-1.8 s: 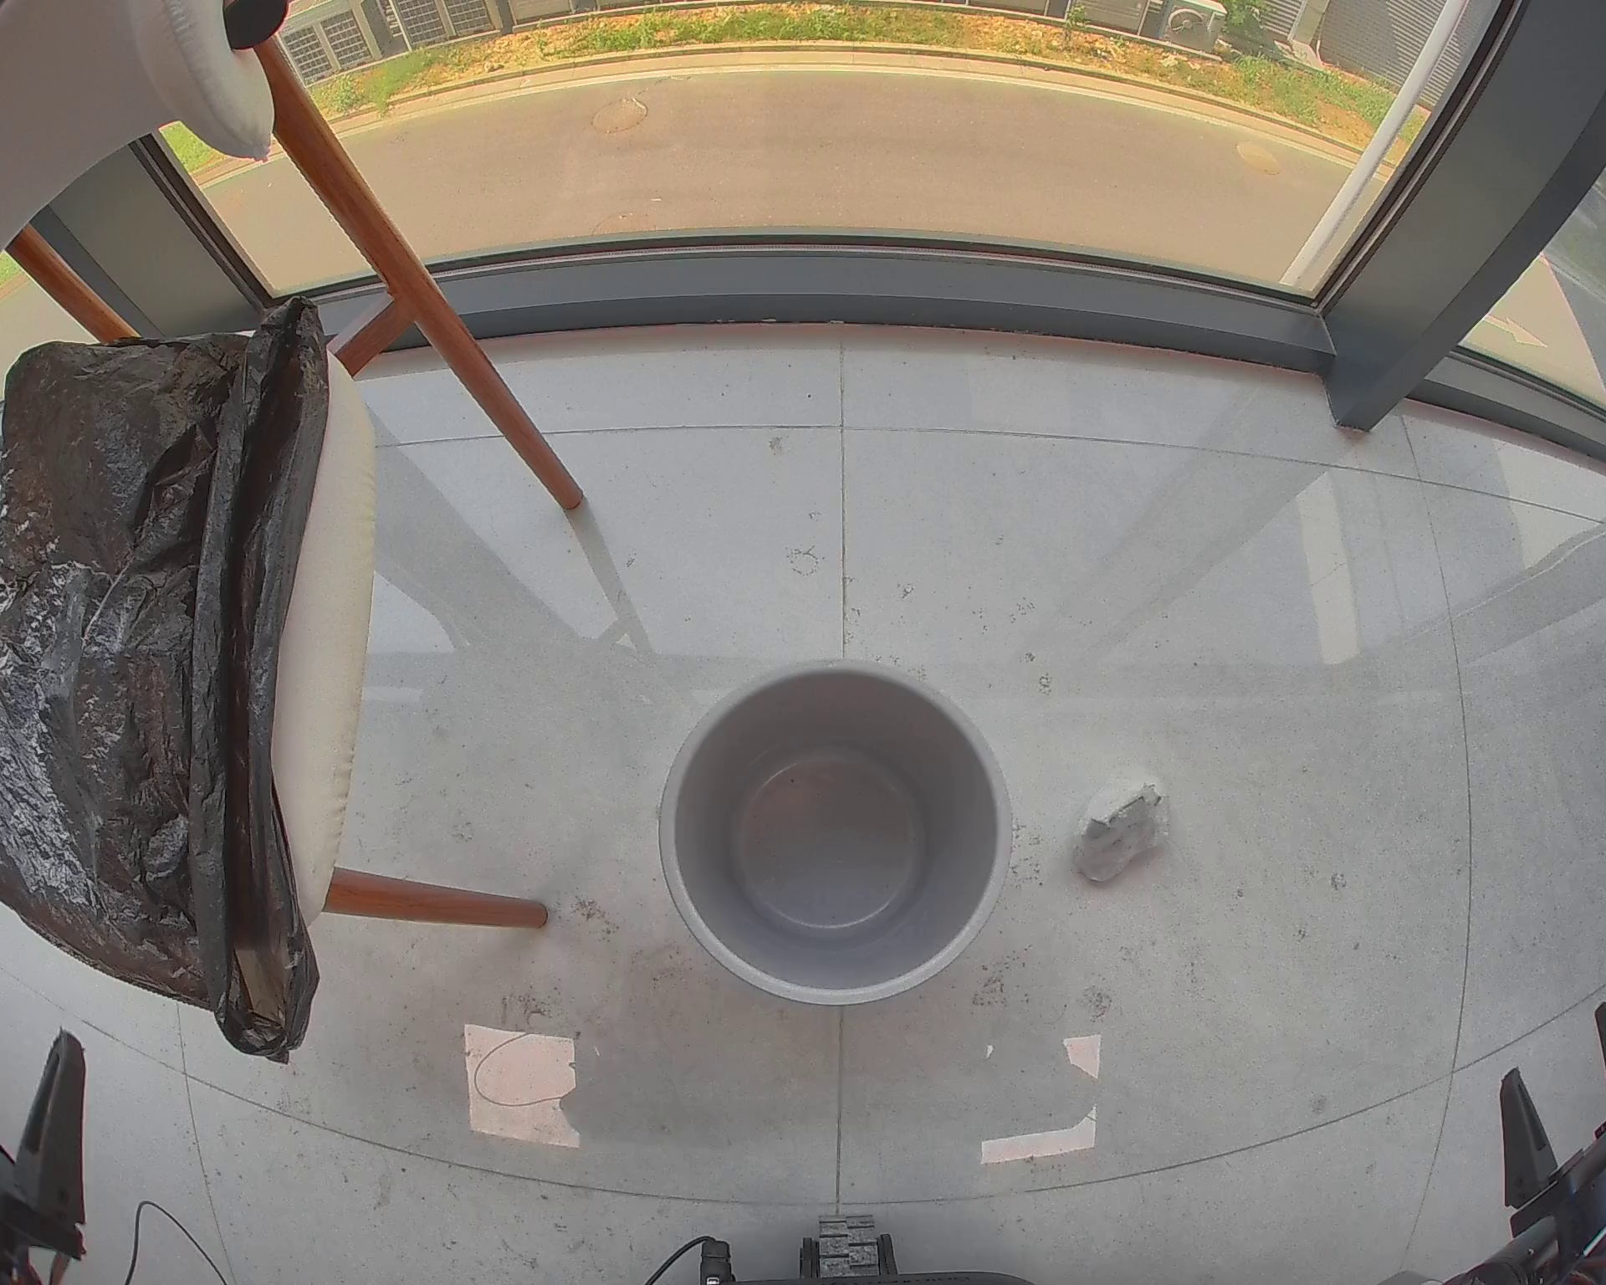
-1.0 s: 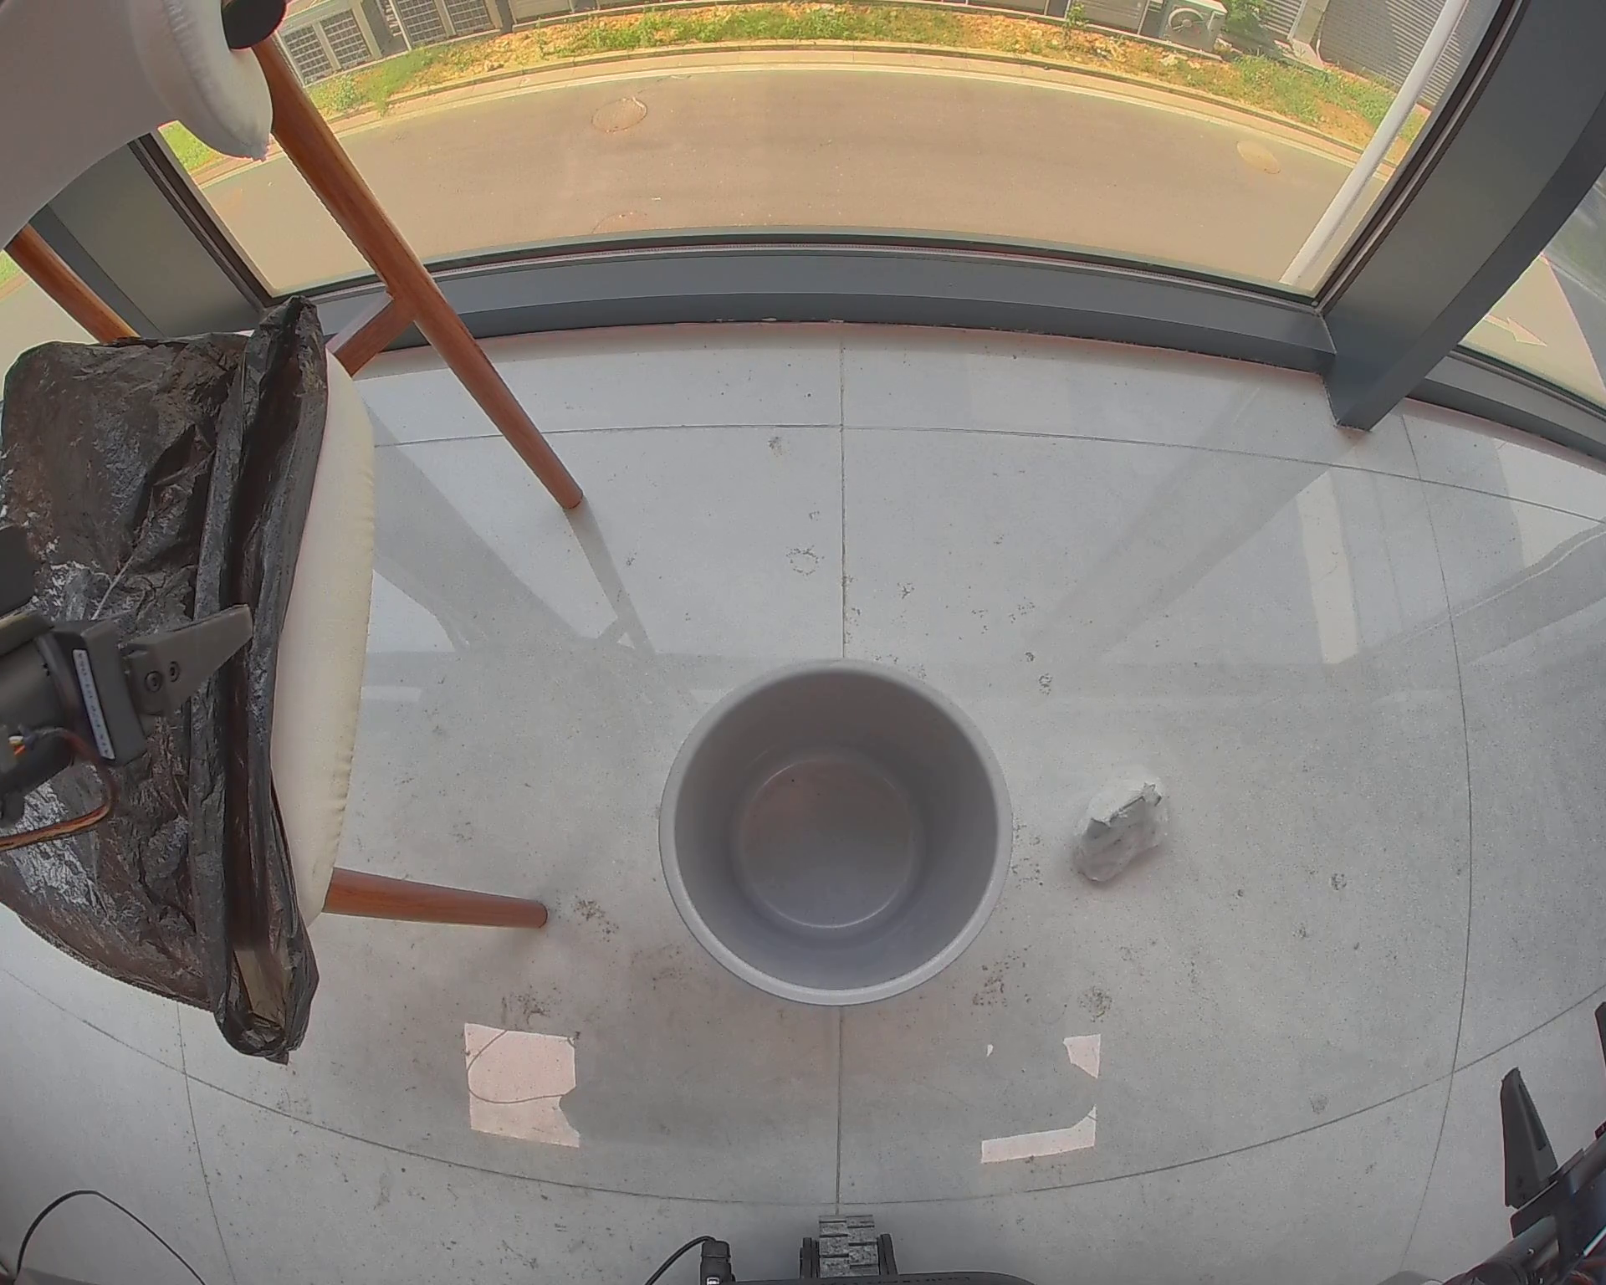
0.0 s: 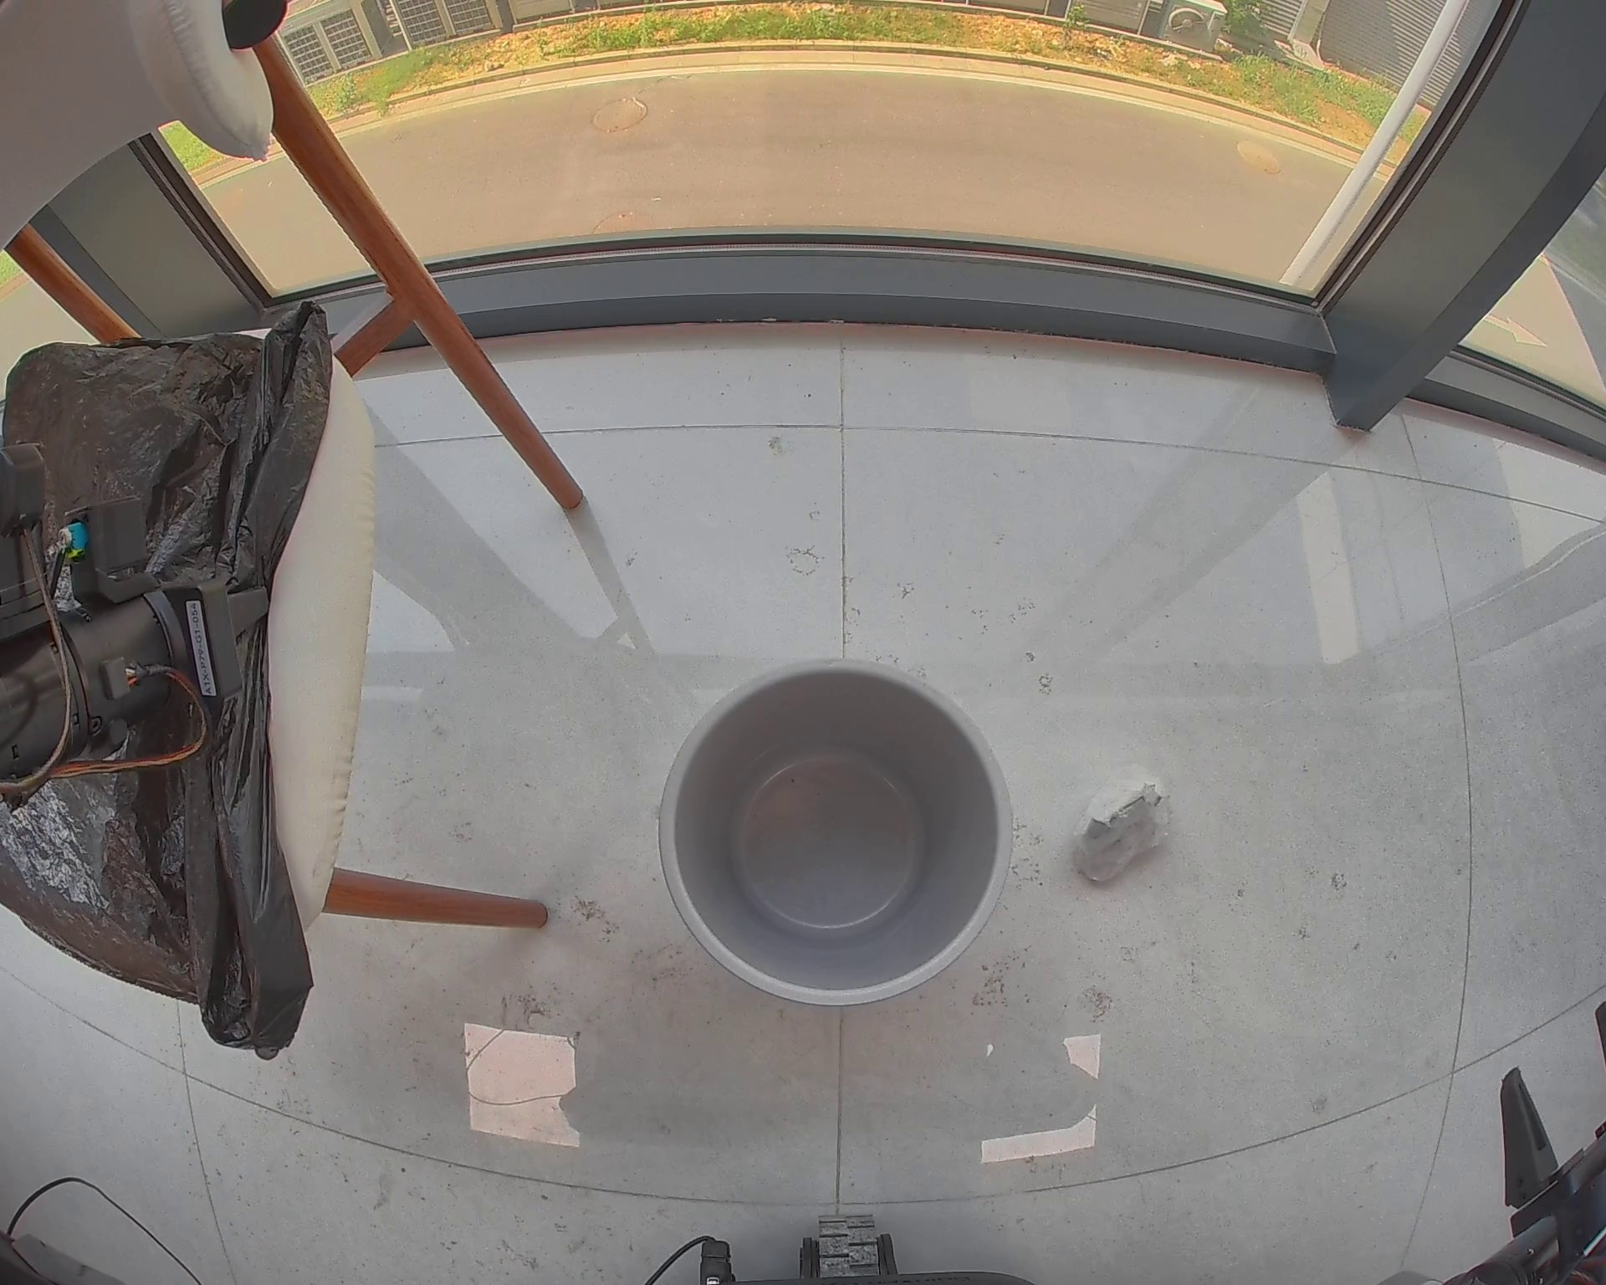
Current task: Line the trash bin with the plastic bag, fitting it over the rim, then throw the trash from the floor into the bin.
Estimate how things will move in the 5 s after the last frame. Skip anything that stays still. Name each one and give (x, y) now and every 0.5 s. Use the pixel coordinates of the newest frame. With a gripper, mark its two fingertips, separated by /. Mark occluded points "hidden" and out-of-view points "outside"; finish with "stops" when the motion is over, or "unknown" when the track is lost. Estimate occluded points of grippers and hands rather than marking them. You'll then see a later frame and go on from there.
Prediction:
black plastic bag: (151, 668) (226, 642) (447, 602) (903, 728) (954, 866) (1016, 753) (967, 770) (918, 787) (884, 776) (824, 765) (777, 758)
robot's left gripper: (263, 610)/(269, 609) (325, 625)/(330, 627) (522, 749)/(528, 756) (974, 1079)/(981, 1093) (998, 979)/(1006, 988) (1157, 747)/(1166, 756) (973, 921)/(980, 929) (854, 885)/(861, 893) (798, 841)/(804, 849) (762, 820)/(769, 827) (716, 758)/(723, 765)
robot's right gripper: (1513, 1072)/(1598, 1014) (1512, 1072)/(1598, 1013) outside (1536, 631)/(1539, 662) (1408, 612)/(1444, 652) (1397, 628)/(1443, 668) (1399, 577)/(1460, 619) (1290, 554)/(1313, 564) (1107, 694)/(1111, 695) (882, 777)/(886, 777) (807, 800)/(812, 801)

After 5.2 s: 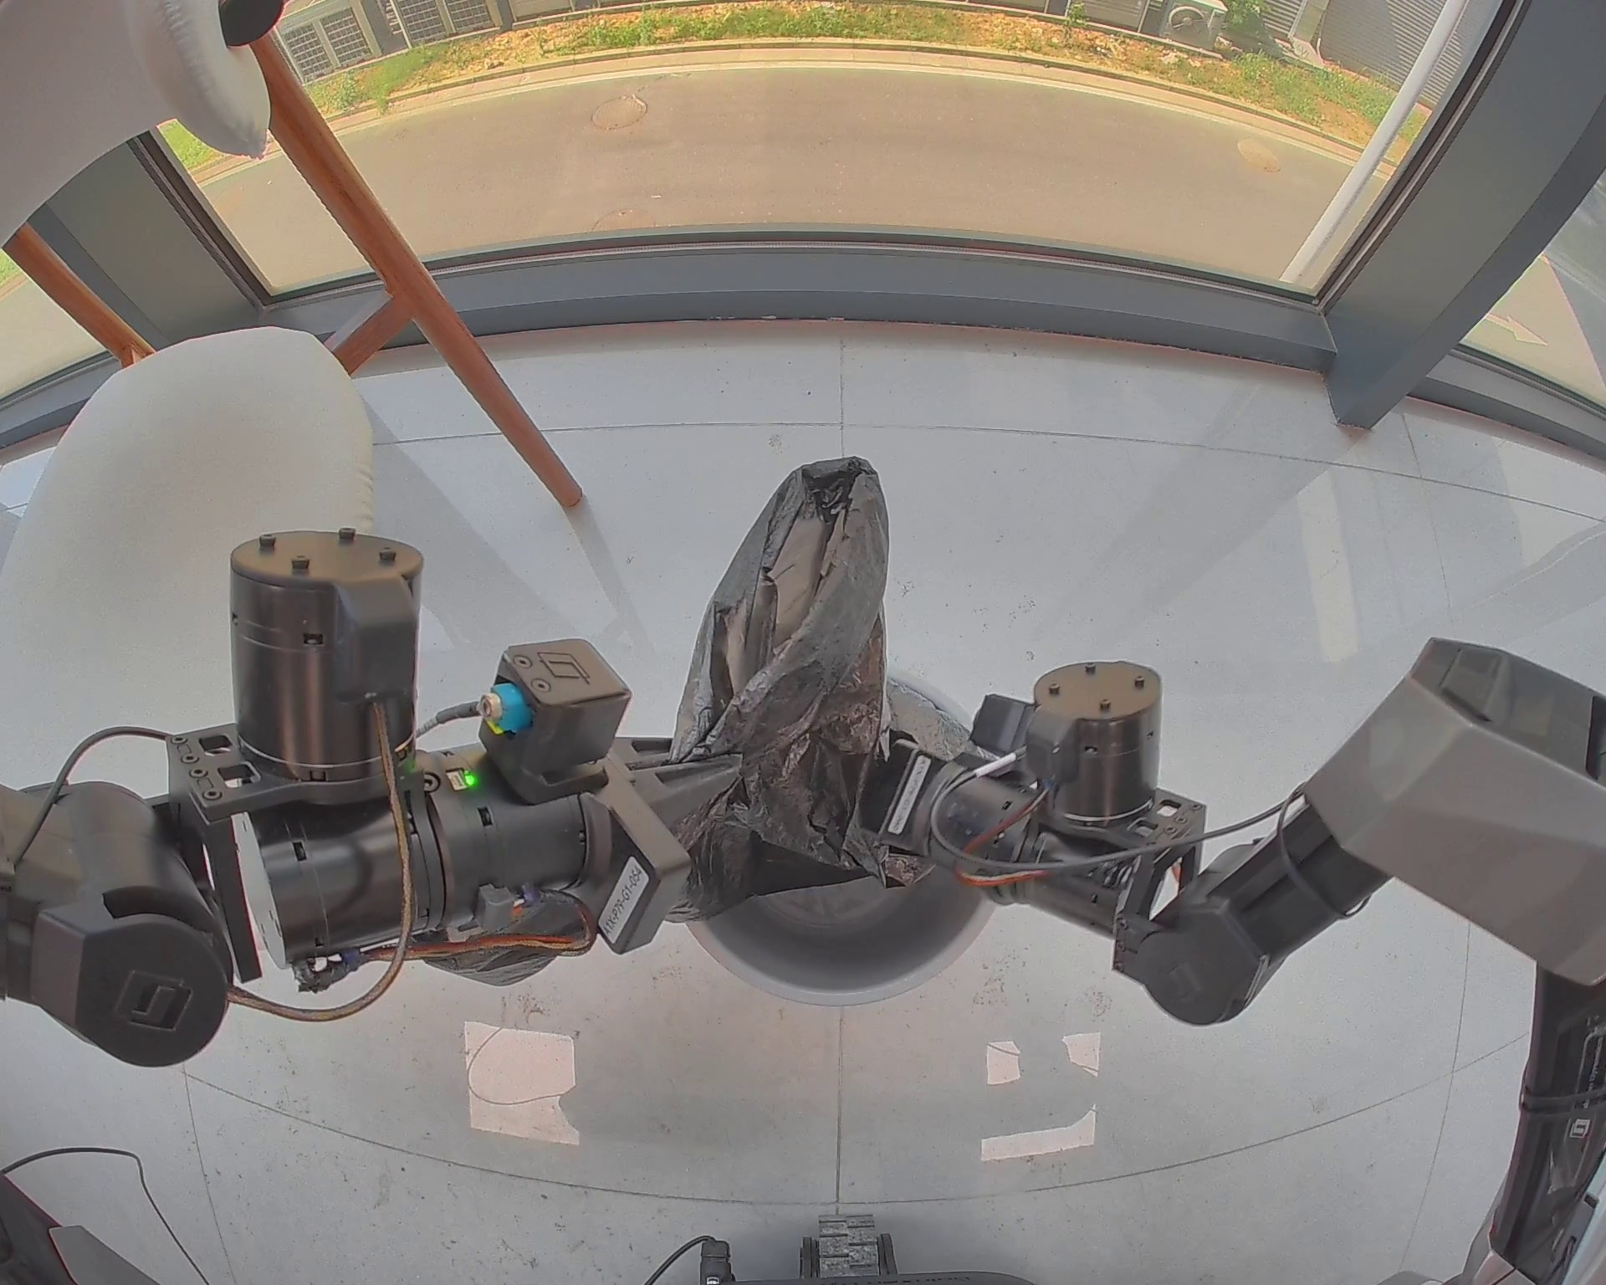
black plastic bag: (773, 753) (803, 778) (813, 788) (816, 791) (828, 793) (816, 798) (803, 793) (811, 794) (818, 795) (831, 796) (849, 796)
robot's left gripper: (726, 759)/(732, 767) (758, 800)/(764, 808) (812, 827)/(817, 836) (815, 821)/(820, 829) (801, 828)/(807, 836) (782, 873)/(787, 881) (766, 869)/(778, 881) (695, 819)/(827, 944) (680, 770)/(793, 859) (735, 844)/(741, 848) (768, 748)/(774, 752)
robot's right gripper: (837, 766)/(841, 768) (1063, 634)/(1067, 638) (987, 663)/(1091, 725) (912, 694)/(1036, 744) (871, 765)/(1001, 802) (888, 776)/(894, 777) (868, 724)/(874, 725) (900, 705)/(906, 706) (903, 689)/(909, 690) (927, 710)/(933, 710) (979, 698)/(984, 697)

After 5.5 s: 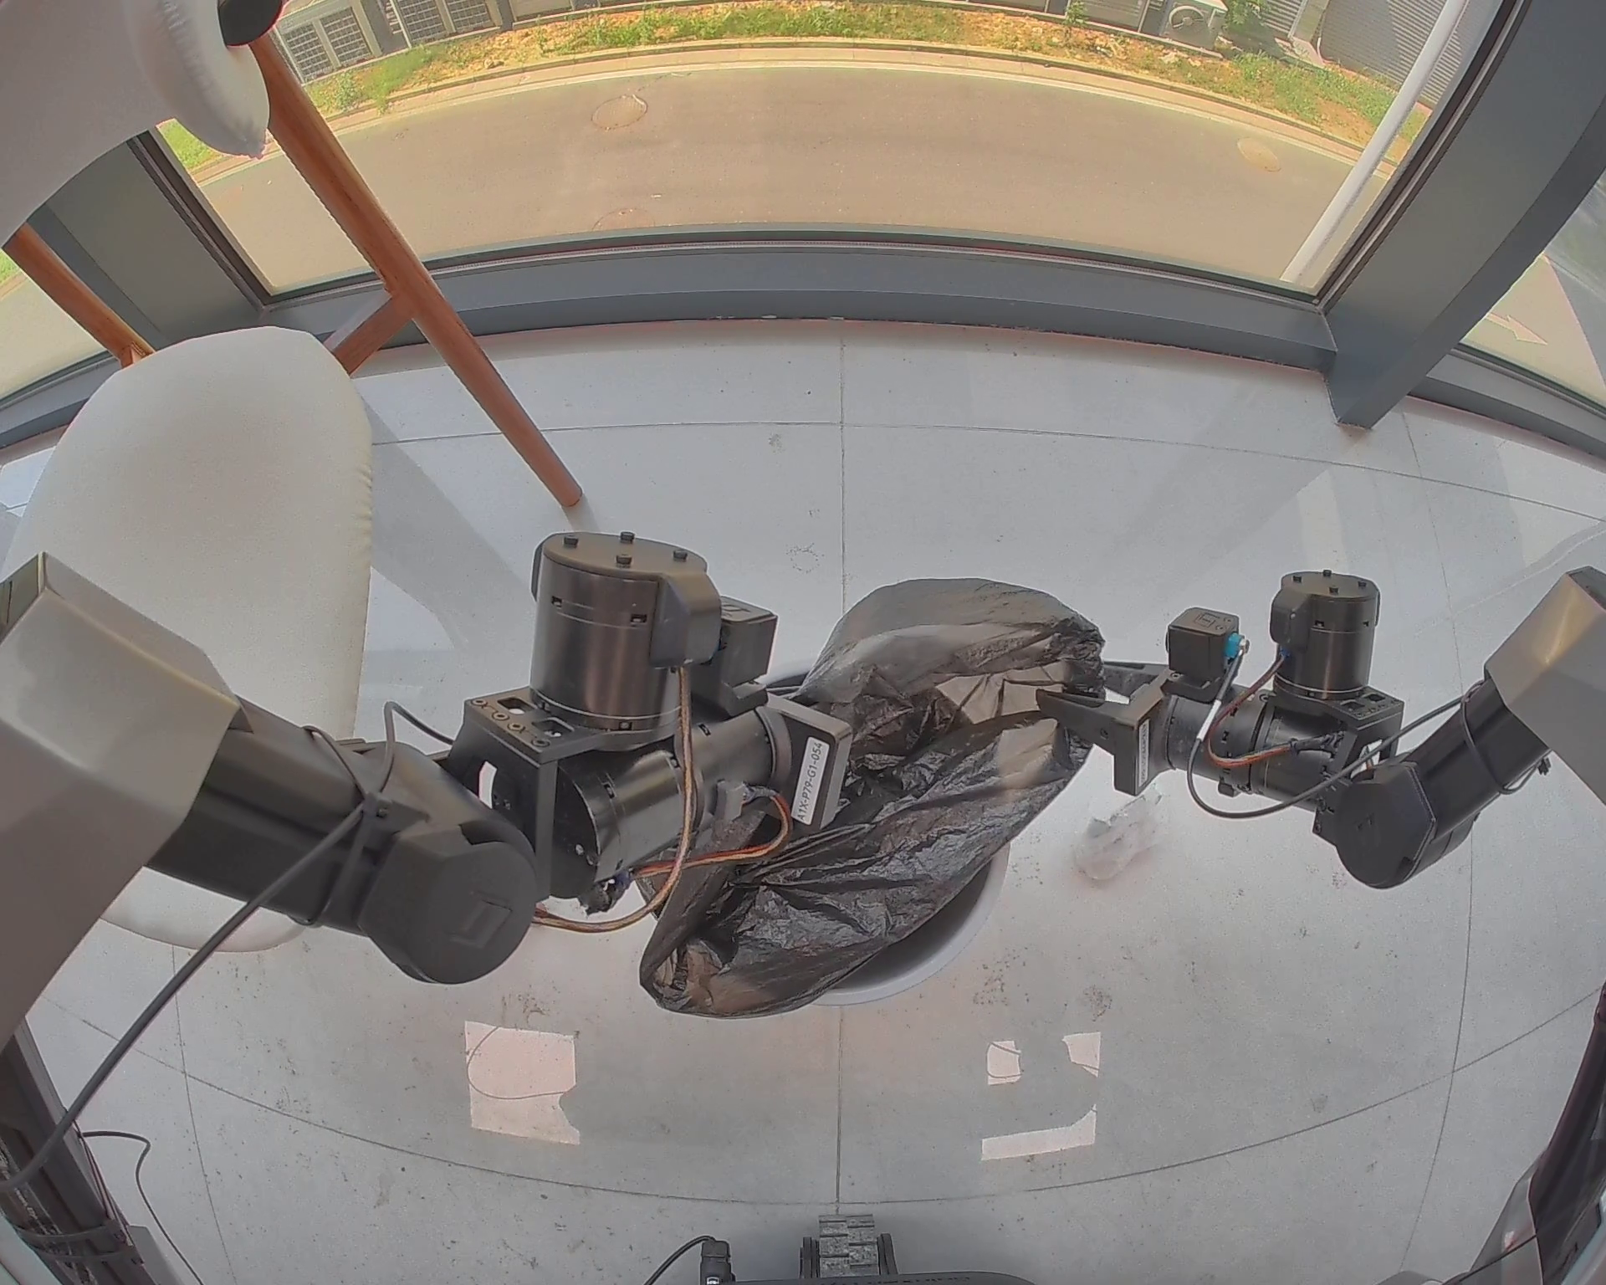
black plastic bag: (868, 796) (868, 796) (871, 796) (871, 796) (869, 793) (885, 785) (893, 793) (853, 823) (826, 821) (832, 823) (839, 825)
robot's left gripper: (816, 702)/(822, 704) (823, 697)/(830, 699) (831, 700)/(838, 702) (834, 701)/(841, 704) (829, 707)/(836, 710) (726, 707)/(732, 709) (658, 772)/(664, 774) (613, 781)/(619, 783) (623, 783)/(628, 785) (595, 738)/(687, 765) (535, 790)/(666, 838)
robot's right gripper: (1038, 698)/(1074, 673) (988, 772)/(1082, 776) (901, 887)/(1013, 917) (836, 853)/(946, 884) (907, 885)/(912, 886) (1023, 833)/(1027, 834) (1088, 819)/(1093, 820) (1068, 850)/(1073, 850) (1018, 842)/(1119, 846) (1111, 741)/(1205, 757) (1223, 803)/(1310, 815)

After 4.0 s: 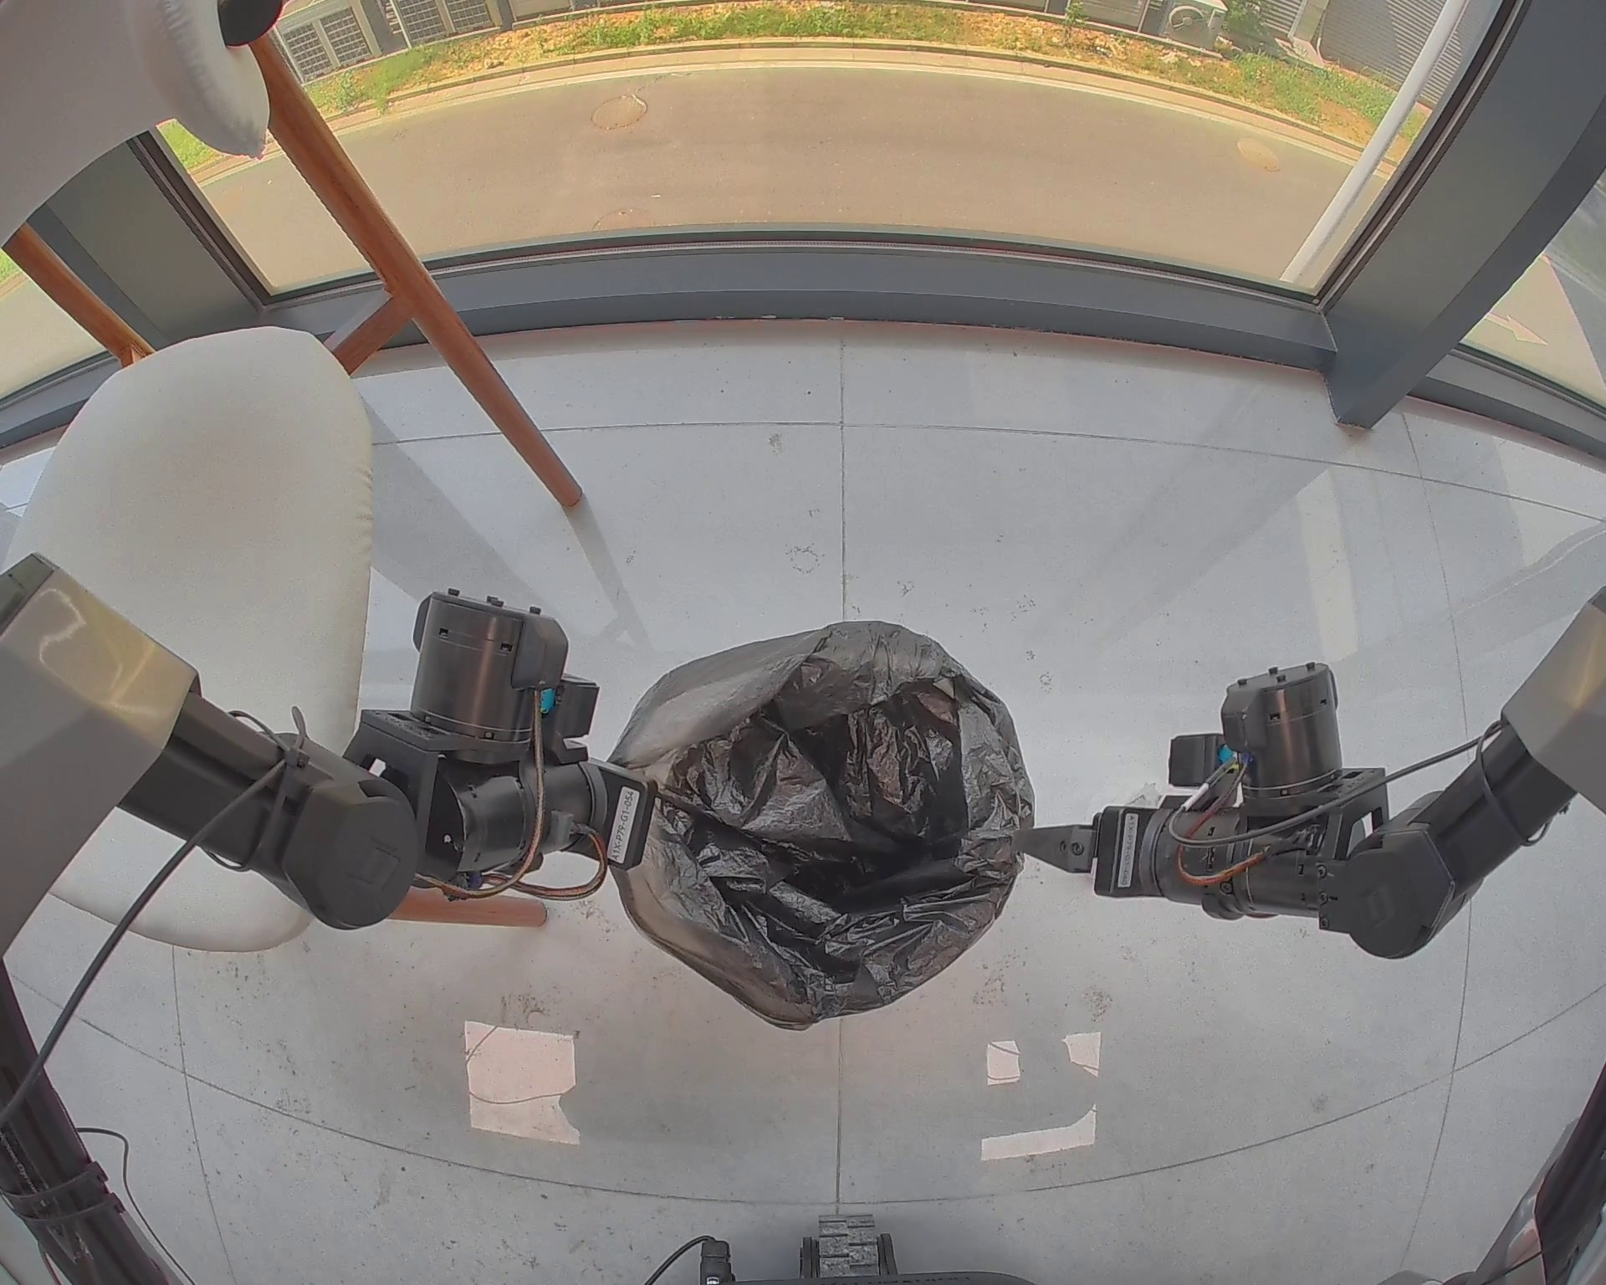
crumpled white plastic trash: (1122, 828) (1122, 828) (1122, 828) (1122, 828) (1122, 835) (1122, 861) (1123, 862) (1124, 863) (1124, 863) (1140, 828) (1143, 735)
robot's left gripper: (623, 783)/(628, 785) (595, 738)/(687, 765) (535, 790)/(666, 838) (517, 784)/(654, 847) (533, 758)/(674, 826) (529, 759)/(670, 825) (525, 754)/(666, 820) (525, 738)/(669, 803) (525, 740)/(667, 804) (518, 750)/(660, 816) (505, 738)/(649, 807)
robot's right gripper: (1018, 842)/(1119, 846) (1111, 741)/(1205, 757) (1223, 803)/(1310, 815) (1151, 805)/(1234, 809) (1088, 793)/(1168, 796) (1118, 813)/(1121, 814) (1166, 754)/(1191, 756) (1105, 823)/(1192, 823) (1082, 851)/(1163, 856) (1132, 851)/(1138, 851) (1178, 711)/(1184, 712)

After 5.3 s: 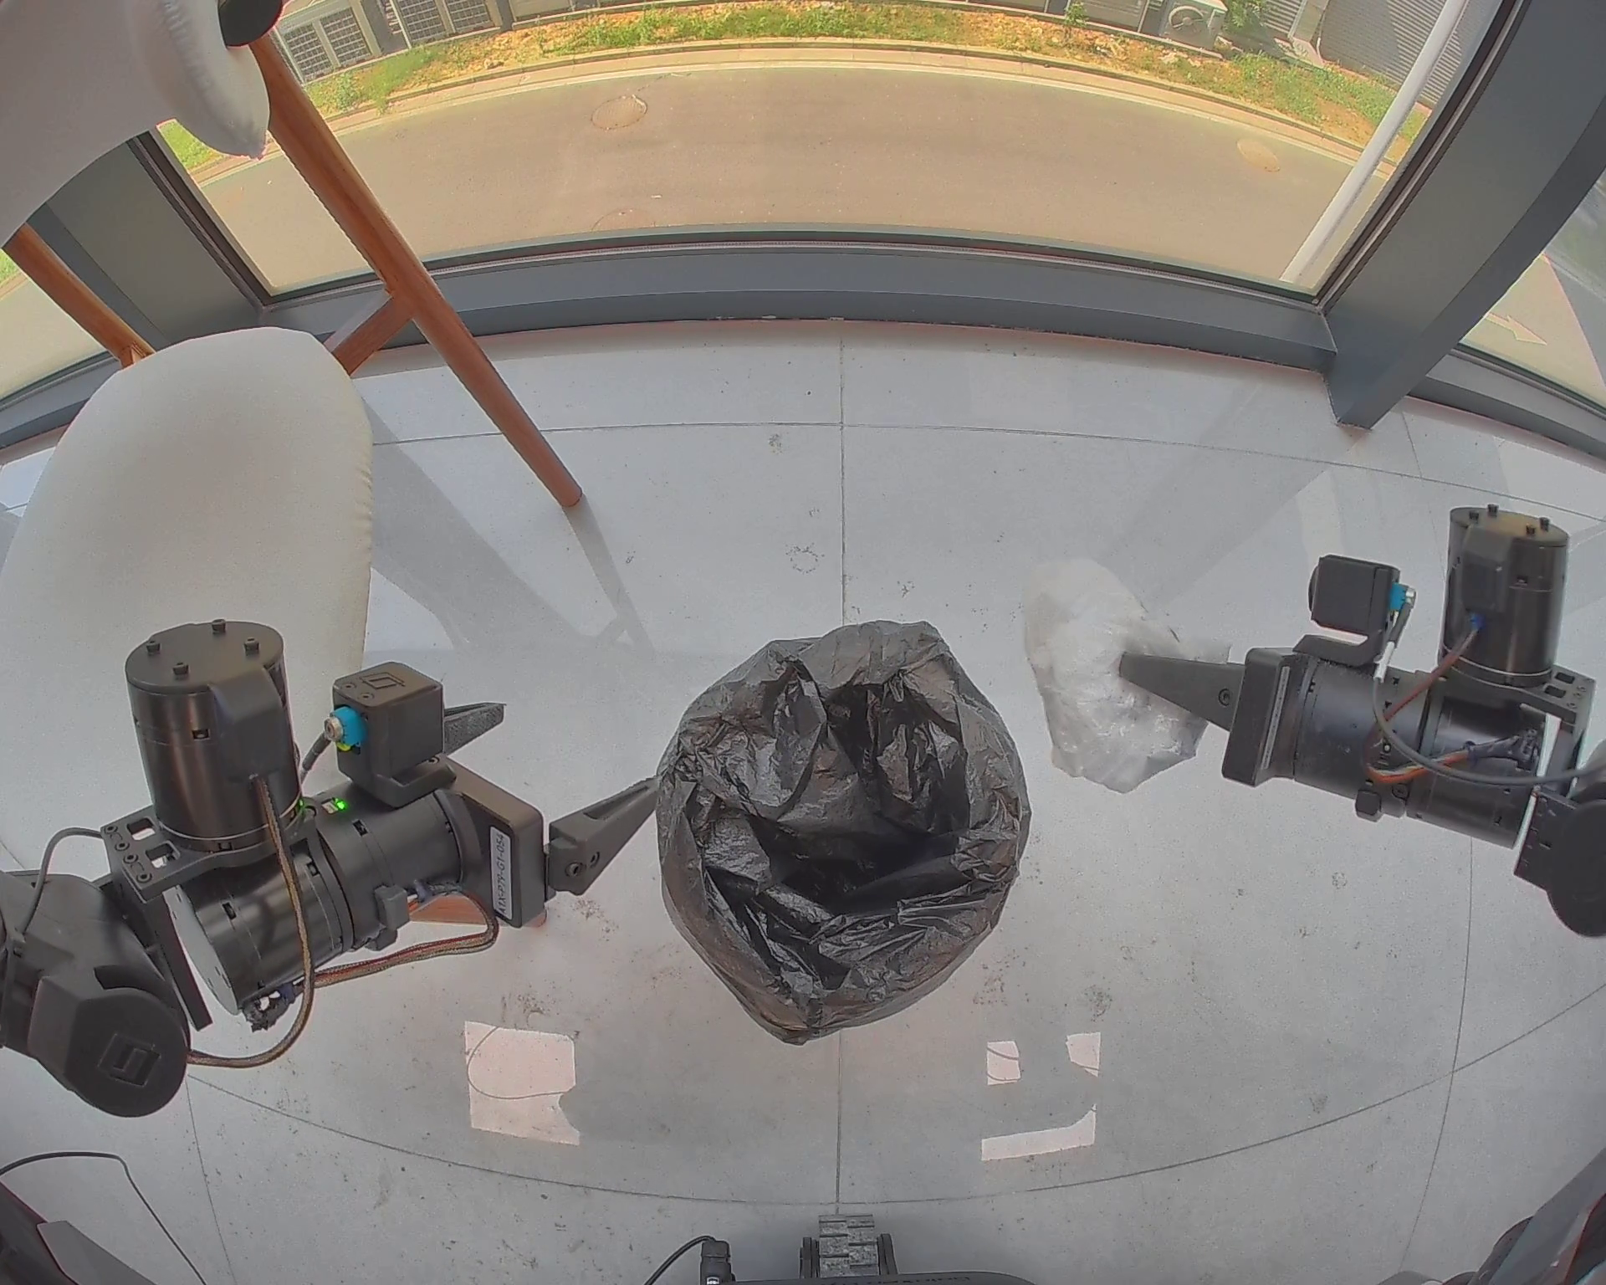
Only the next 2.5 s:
crumpled white plastic trash: (1112, 675) (943, 760) (809, 831) stops
robot's left gripper: (503, 720)/(648, 790) (552, 750)/(684, 857) (508, 749)/(643, 871) (194, 719)/(318, 803) (57, 967)/(171, 1023) (16, 1063)/(120, 1085)
robot's right gripper: (1127, 670)/(1133, 669) (930, 764)/(938, 762) (904, 759)/(1015, 734) (1410, 642)/(1469, 659) (1517, 978)/(1590, 928) (1513, 1068)/(1598, 1015)

